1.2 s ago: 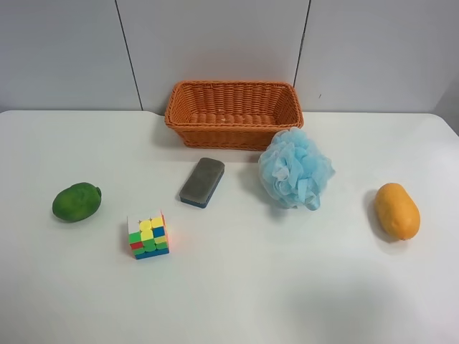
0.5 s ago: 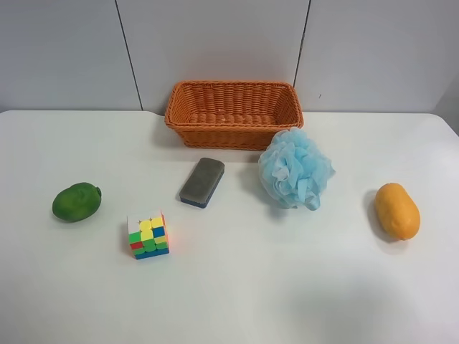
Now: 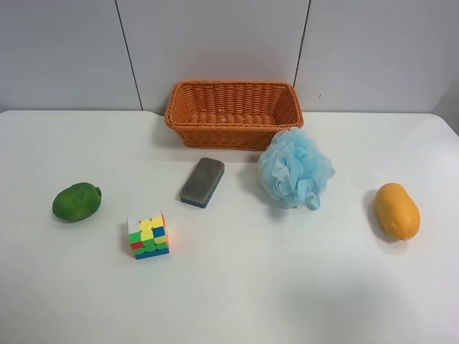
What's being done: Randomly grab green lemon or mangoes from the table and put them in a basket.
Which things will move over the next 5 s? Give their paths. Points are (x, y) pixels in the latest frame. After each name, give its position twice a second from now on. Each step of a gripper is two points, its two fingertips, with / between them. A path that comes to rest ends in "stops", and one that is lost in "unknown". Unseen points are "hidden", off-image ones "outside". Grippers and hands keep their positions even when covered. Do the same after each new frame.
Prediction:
orange mango: (397, 211) (397, 211) (397, 211) (397, 211) (397, 211) (398, 212) (399, 213) (406, 201) (412, 136) (373, 72) (304, 65)
black robot gripper: outside outside (410, 206)/(458, 199) (397, 209)/(451, 201) (376, 217)/(433, 207) (371, 222)/(421, 213) (375, 223)/(419, 214) (383, 211)/(423, 201) (384, 146)/(432, 137) (345, 84)/(393, 74) (282, 73)/(320, 64)

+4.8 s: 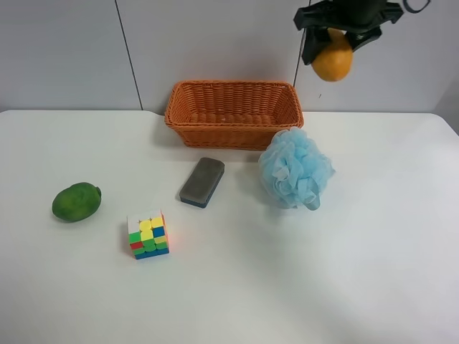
orange mango: (331, 54) (281, 77) (270, 96) (260, 115) stops
black robot gripper: (306, 64)/(350, 54) (261, 81)/(295, 74) (252, 97)/(288, 89) (243, 113)/(281, 105) (262, 86)/(306, 77) (281, 58)/(333, 48) (297, 34)/(355, 23) outside outside outside outside

